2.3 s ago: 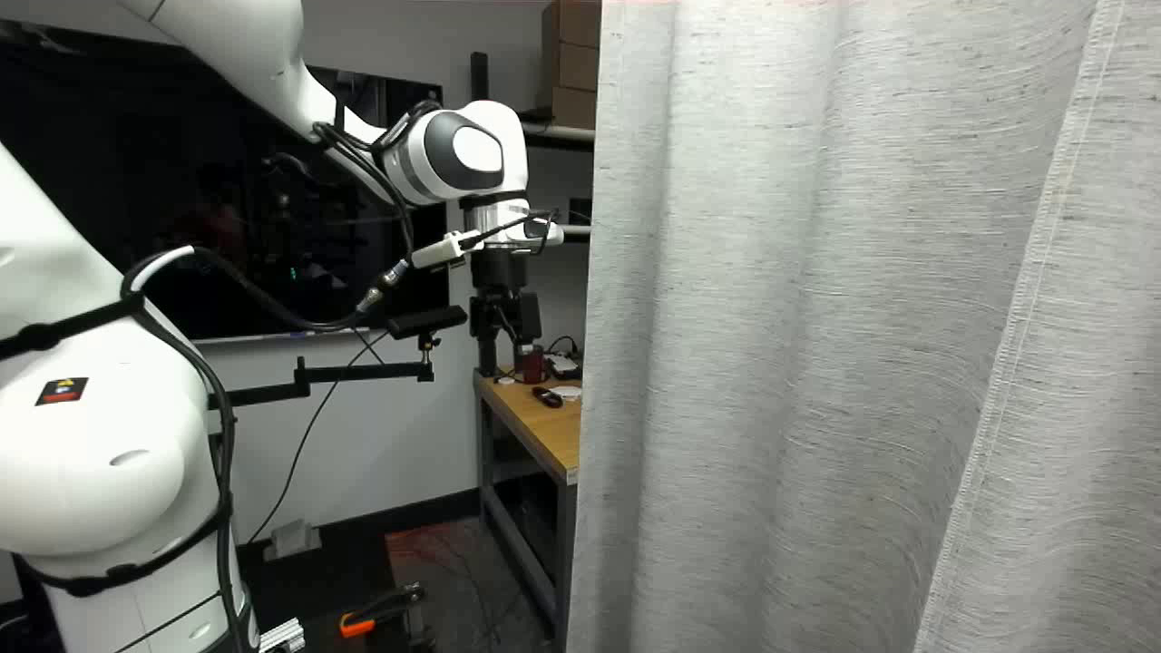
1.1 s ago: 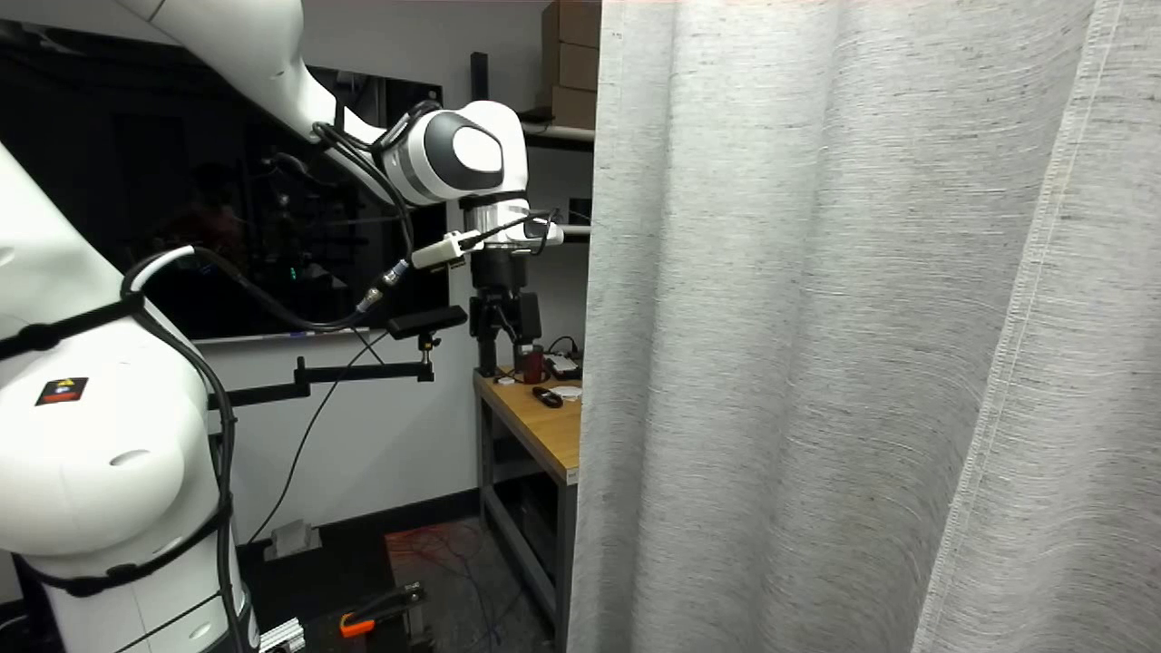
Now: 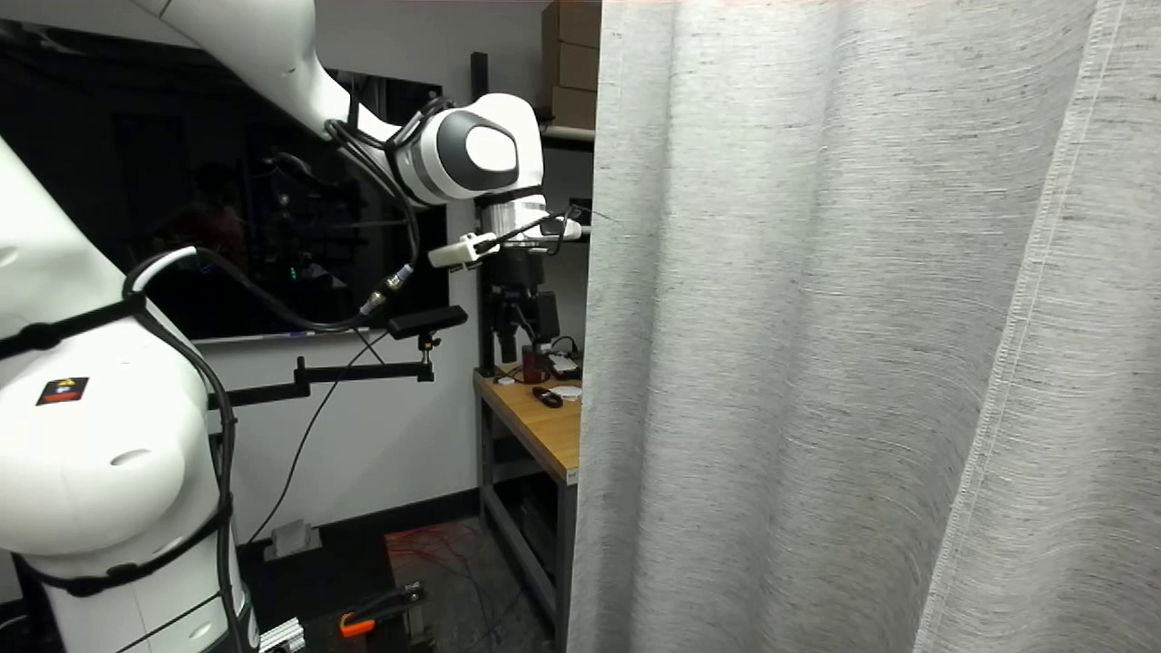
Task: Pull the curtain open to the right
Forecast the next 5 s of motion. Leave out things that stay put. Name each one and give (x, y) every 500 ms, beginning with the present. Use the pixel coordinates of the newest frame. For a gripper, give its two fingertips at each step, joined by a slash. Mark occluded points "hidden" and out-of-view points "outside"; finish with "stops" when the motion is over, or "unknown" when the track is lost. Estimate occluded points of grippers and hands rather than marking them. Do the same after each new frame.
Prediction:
black two-finger gripper: (508, 363)/(548, 363) (543, 362)/(579, 367) (573, 361)/(606, 370) (600, 353)/(628, 368) (647, 331)/(674, 346) (650, 309)/(678, 321) (646, 298)/(671, 310) (664, 290)/(686, 301) (687, 284)/(707, 294) (690, 290)/(706, 300) (727, 302)/(742, 312)

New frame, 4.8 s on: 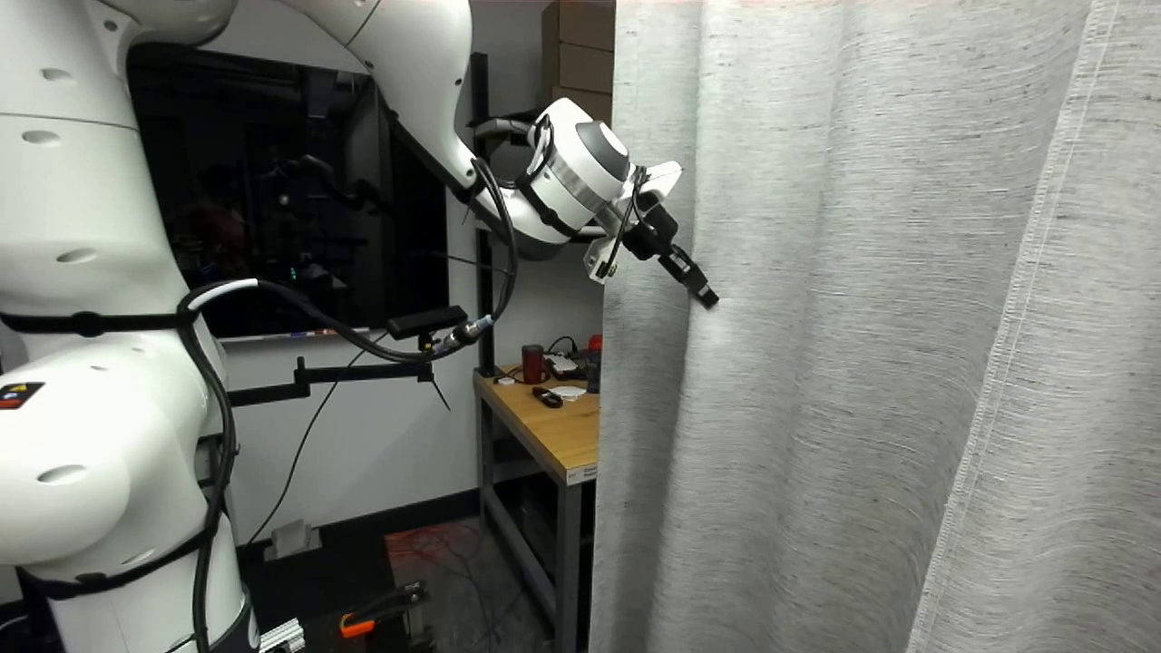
grey fabric curtain: (882, 328) (899, 330) (926, 329) (954, 328) (972, 330) (991, 331) (1008, 333) (1016, 336) (1012, 336) (984, 336) (944, 336)
black two-finger gripper: (698, 296)/(713, 305) (770, 311)/(786, 323) (842, 312)/(861, 326) (912, 313)/(934, 327) (954, 321)/(981, 336) (997, 329)/(1029, 344) (1038, 337)/(1074, 354) (1056, 348)/(1094, 366) (1034, 355)/(1069, 373) (953, 359)/(980, 376) (850, 356)/(868, 371)

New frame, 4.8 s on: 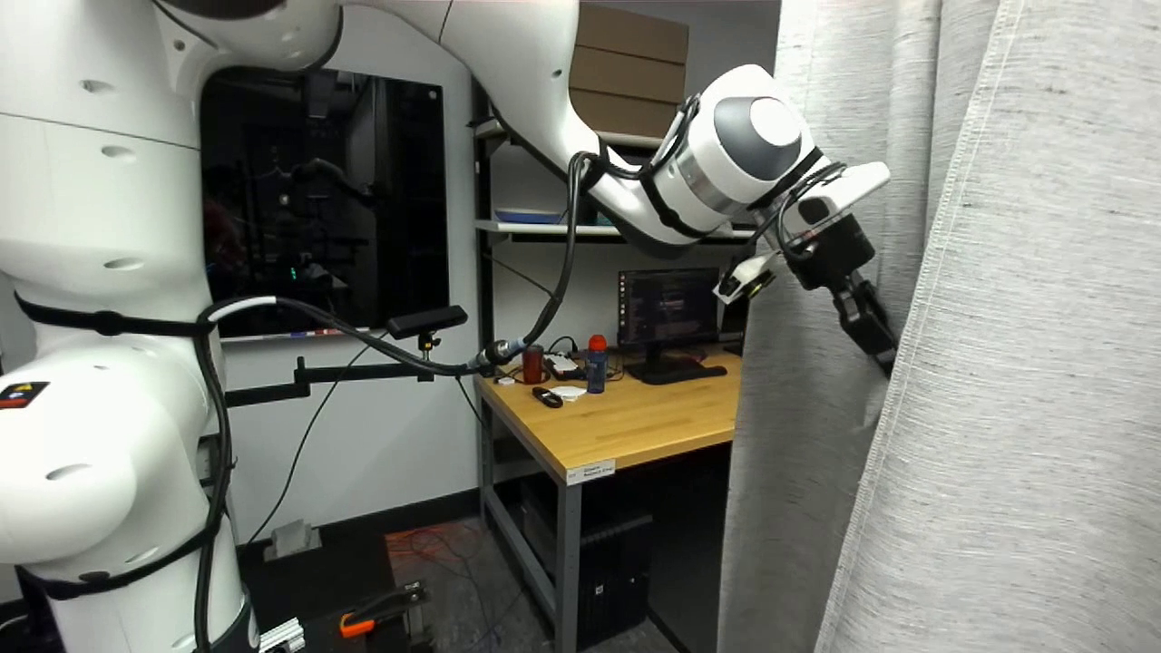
grey fabric curtain: (954, 336) (928, 337) (925, 337) (933, 336) (935, 336) (933, 336) (931, 336) (935, 336) (940, 337) (946, 337) (970, 340)
black two-finger gripper: (882, 361)/(902, 377) (803, 347)/(817, 362) (734, 397)/(744, 416) (694, 426)/(707, 446) (681, 410)/(697, 428) (677, 380)/(695, 394) (672, 351)/(694, 361) (693, 335)/(716, 344) (724, 324)/(747, 333) (754, 312)/(777, 321) (811, 315)/(837, 325)

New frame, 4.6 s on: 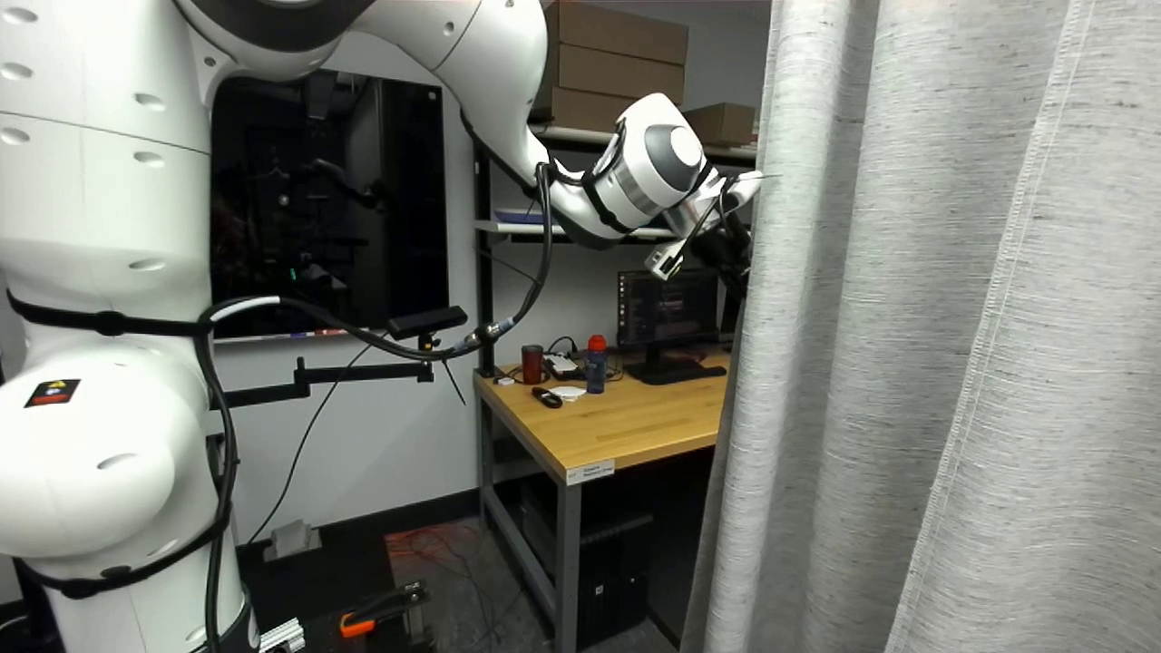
grey fabric curtain: (947, 337) (975, 341) (1004, 345) (1031, 348) (1036, 346) (1046, 351) (1066, 381) (1093, 435) (1117, 486) (1124, 518) (1115, 538)
black two-finger gripper: (760, 310)/(784, 319) (824, 316)/(851, 326) (888, 323)/(917, 333) (948, 328)/(981, 339) (968, 325)/(1003, 337) (1010, 328)/(1049, 342) (1048, 330)/(1092, 345) outside outside outside outside

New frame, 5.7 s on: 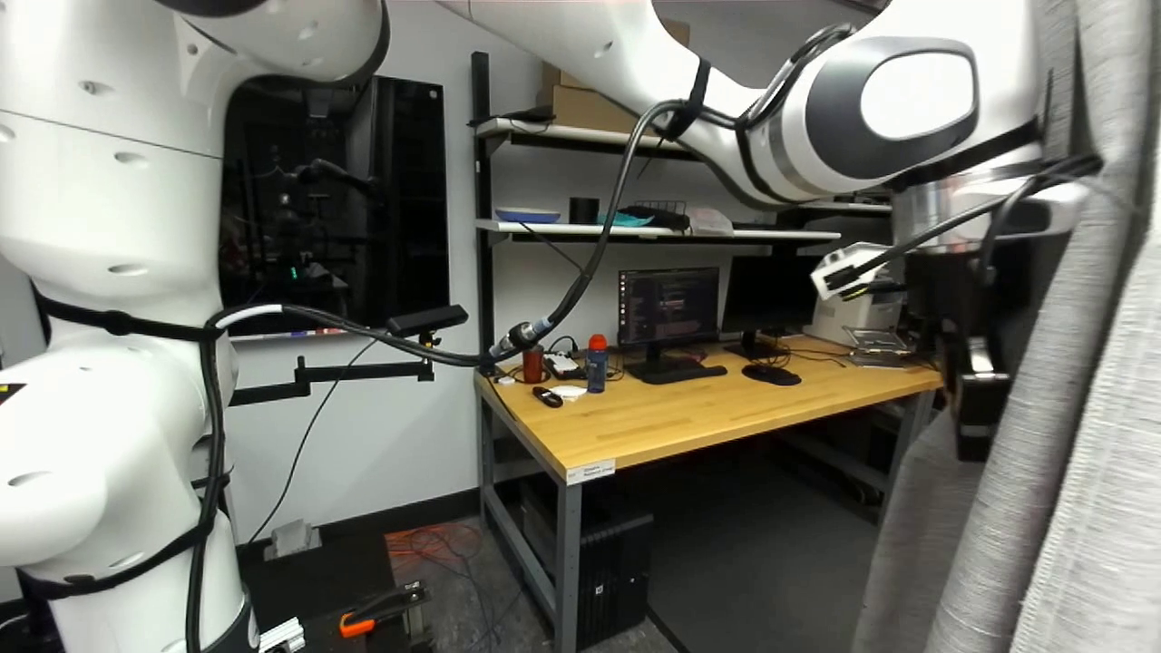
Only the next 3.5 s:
grey fabric curtain: (1041, 392) (998, 369) (983, 348) (967, 346) (952, 344) stops
black two-finger gripper: (951, 419)/(974, 459) (846, 396)/(855, 424) (771, 488)/(782, 524) (732, 448)/(746, 475) (694, 408)/(711, 426) (654, 387)/(672, 402) (617, 391)/(634, 405) (599, 397)/(615, 412)

